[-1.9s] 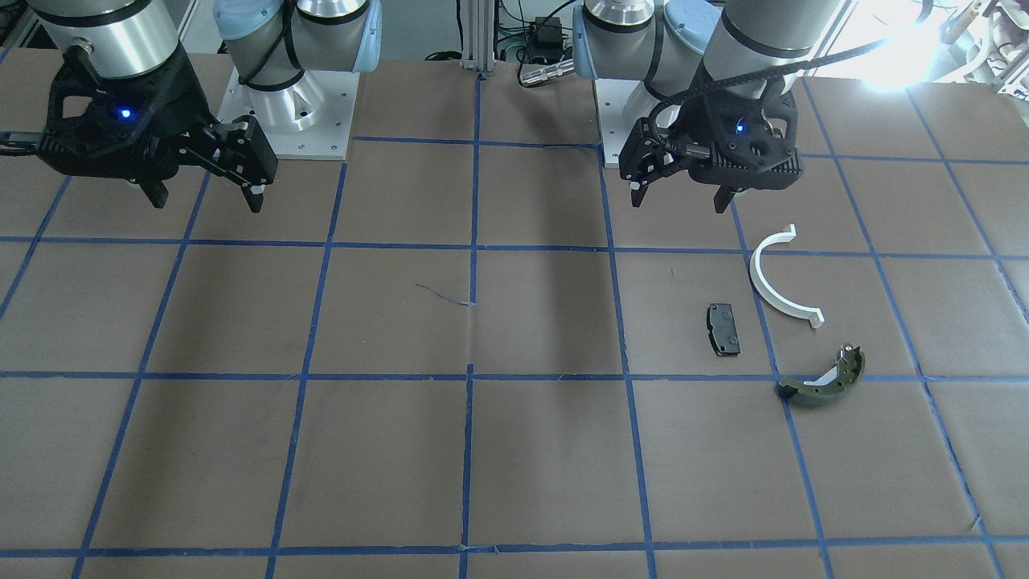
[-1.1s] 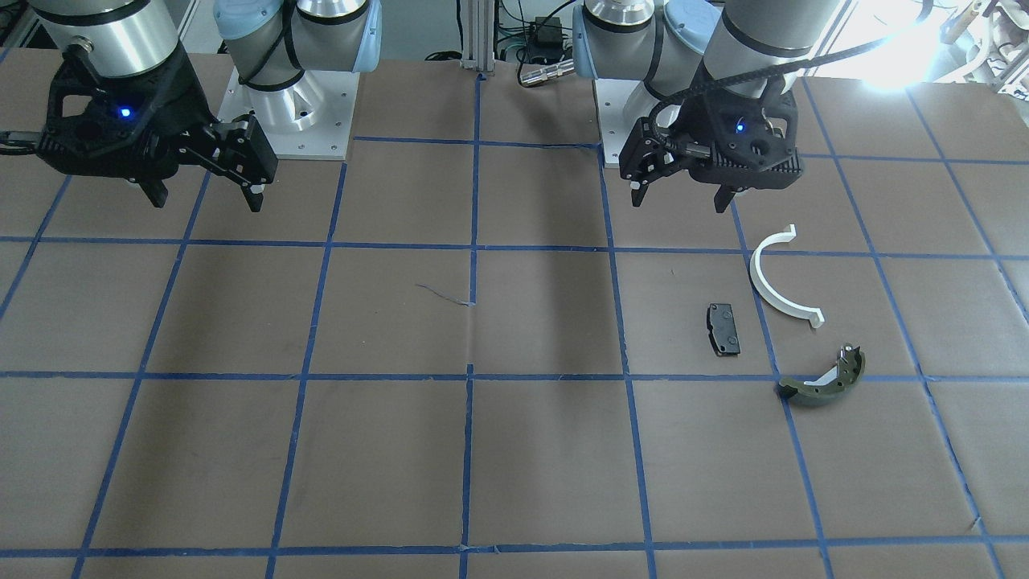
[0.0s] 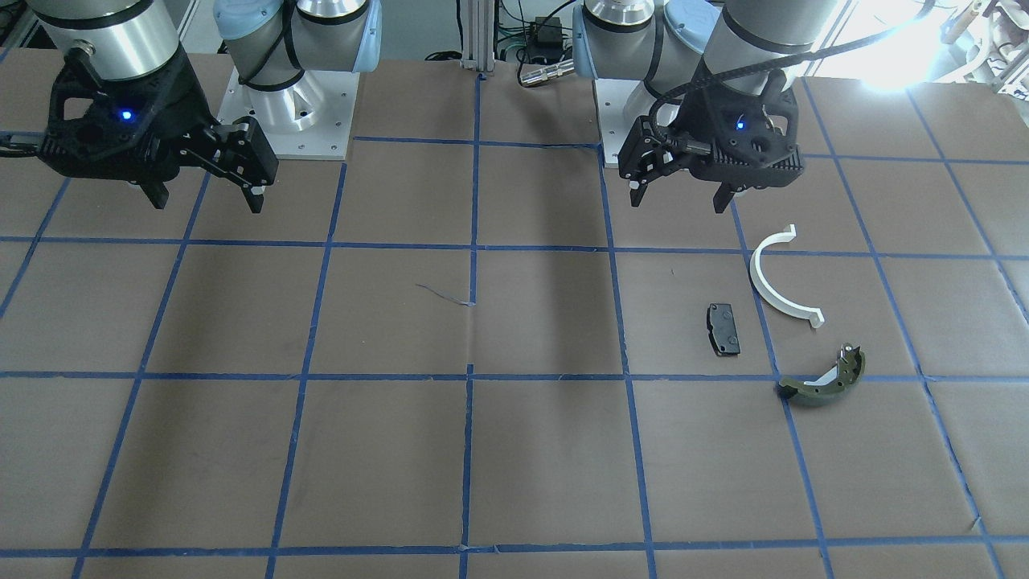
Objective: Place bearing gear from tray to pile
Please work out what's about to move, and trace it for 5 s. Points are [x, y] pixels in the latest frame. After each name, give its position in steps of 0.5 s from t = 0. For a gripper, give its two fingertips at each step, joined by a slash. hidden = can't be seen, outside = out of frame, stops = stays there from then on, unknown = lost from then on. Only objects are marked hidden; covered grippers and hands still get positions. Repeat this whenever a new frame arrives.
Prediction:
robot's right gripper: [257, 209]/[169, 204] [232, 209]/[142, 206] [131, 202]/[35, 205] outside outside outside outside outside outside outside outside

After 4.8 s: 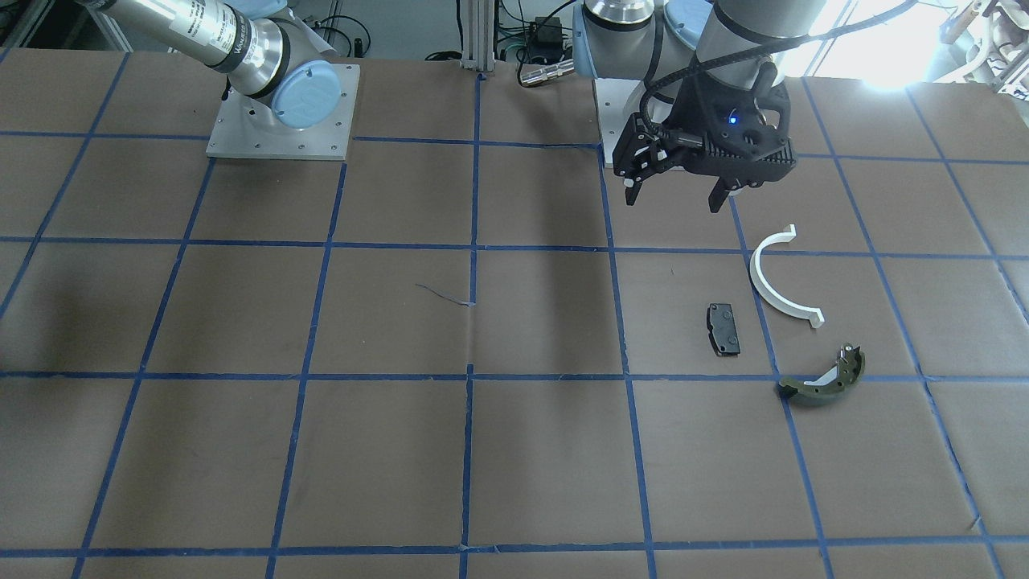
robot's left gripper: [707, 208]/[631, 202] [707, 208]/[631, 202] [707, 208]/[631, 201] [707, 207]/[631, 201] [710, 207]/[635, 200] [713, 206]/[637, 200] [714, 207]/[637, 201] [714, 207]/[638, 201] [715, 207]/[638, 201] [709, 216]/[634, 210] [653, 290]/[583, 286]
robot's right gripper: outside outside outside outside outside [155, 356]/[135, 355] [358, 331]/[341, 329] [466, 327]/[451, 324] [496, 337]/[472, 333] [449, 349]/[388, 344] [233, 348]/[161, 346]

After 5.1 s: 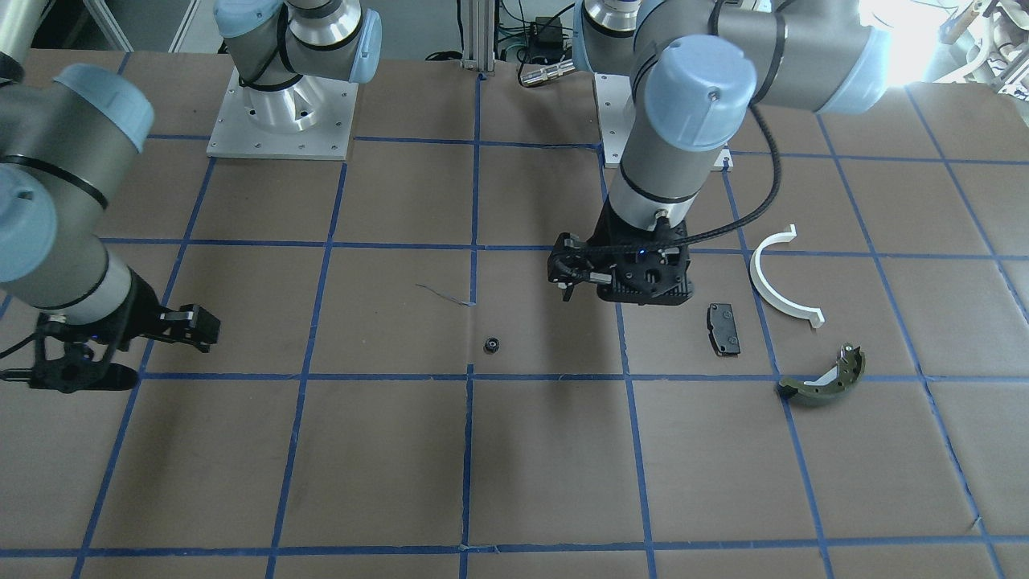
robot's left gripper: [638, 298]/[570, 295] [567, 338]/[505, 338] [529, 350]/[472, 351] [521, 349]/[467, 348] [514, 356]/[470, 355] [512, 353]/[475, 352] [511, 350]/[477, 349] [503, 352]/[485, 351] [512, 357]/[494, 356] [591, 359]/[572, 357] [701, 359]/[682, 356]
robot's right gripper: [206, 346]/[132, 345] [38, 327]/outside outside outside outside outside outside outside outside [47, 353]/[27, 354] [252, 327]/[234, 325]

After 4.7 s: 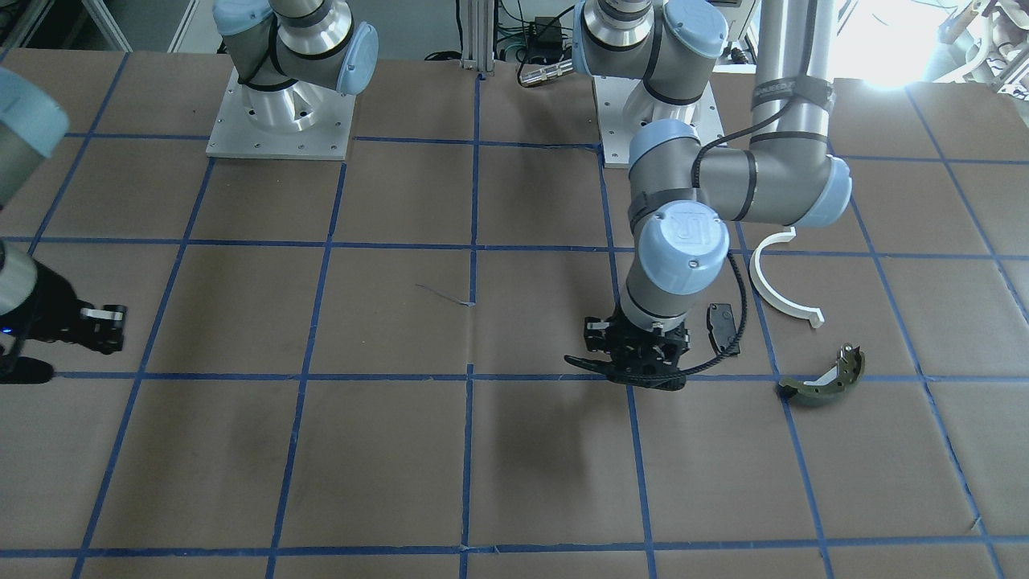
robot's left gripper: [629, 361]/[610, 358] [729, 357]/[710, 355] [777, 351]/[759, 350] [781, 346]/[761, 345] [797, 346]/[744, 343] [743, 355]/[686, 351] [634, 355]/[576, 356] [545, 337]/[488, 335] [531, 331]/[477, 328] [528, 333]/[480, 331] [513, 336]/[494, 335]
robot's right gripper: [117, 345]/[98, 345] [311, 321]/[293, 320] [447, 308]/[431, 307] [499, 319]/[484, 318] [509, 318]/[481, 317] [458, 301]/[395, 303] [292, 259]/[213, 266] [263, 186]/[171, 184] [277, 204]/[186, 201] [287, 223]/[200, 223] [289, 227]/[203, 230]

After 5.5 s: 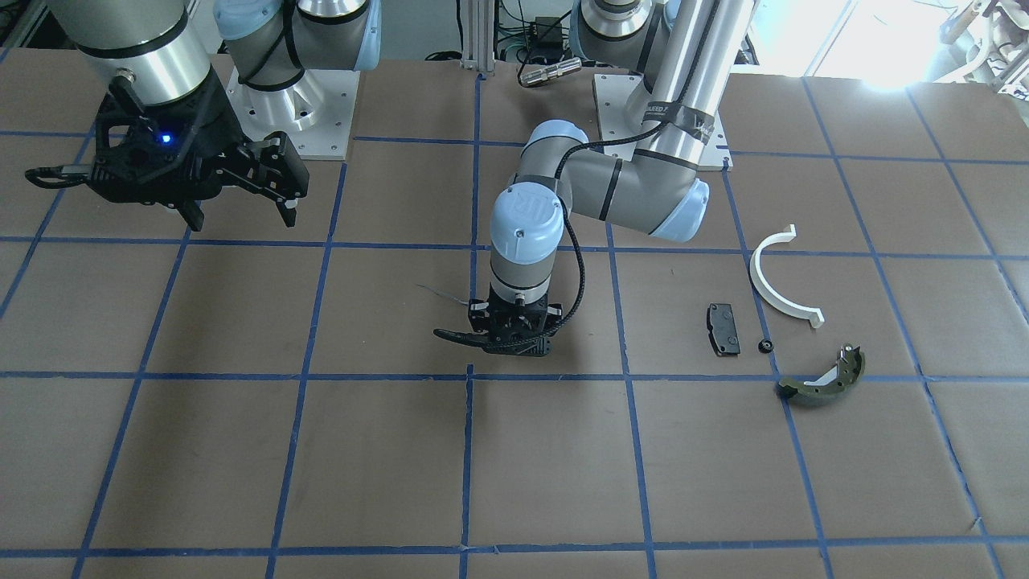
robot's left gripper: [522, 340]/[504, 339] [620, 366]/[601, 363] [730, 369]/[712, 365] [773, 344]/[756, 341] [769, 329]/[752, 327] [784, 328]/[741, 323] [780, 319]/[721, 314] [732, 253]/[659, 249] [699, 214]/[623, 206] stops
robot's right gripper: [291, 223]/[206, 227] [287, 219]/[202, 221] [272, 218]/[185, 217] [261, 218]/[173, 215] stops

